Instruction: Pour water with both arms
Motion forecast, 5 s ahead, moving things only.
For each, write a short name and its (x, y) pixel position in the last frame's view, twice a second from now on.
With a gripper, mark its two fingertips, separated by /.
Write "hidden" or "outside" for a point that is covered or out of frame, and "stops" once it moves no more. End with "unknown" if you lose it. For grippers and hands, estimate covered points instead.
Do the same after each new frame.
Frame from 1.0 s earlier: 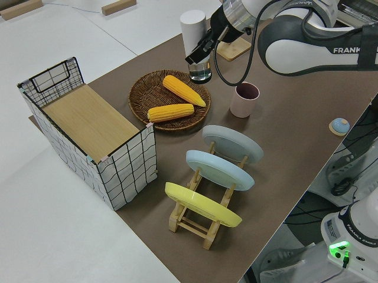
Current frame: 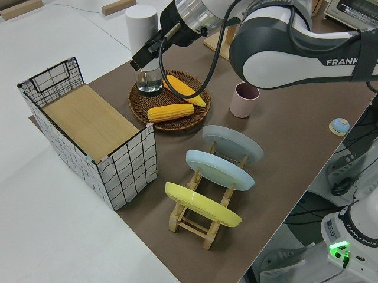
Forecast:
white bottle with clear base: (145, 51) (124, 62) (104, 73) (86, 84) (85, 94) (86, 101) stops
robot's left gripper: (150, 52)/(135, 64) (133, 70)/(114, 85) (109, 79)/(88, 94) (94, 83)/(73, 97) (92, 92)/(72, 106) (94, 98)/(74, 113) (95, 97)/(73, 113) (96, 92)/(66, 115) (113, 94)/(86, 120) (132, 88)/(106, 113) (170, 61)/(146, 81)

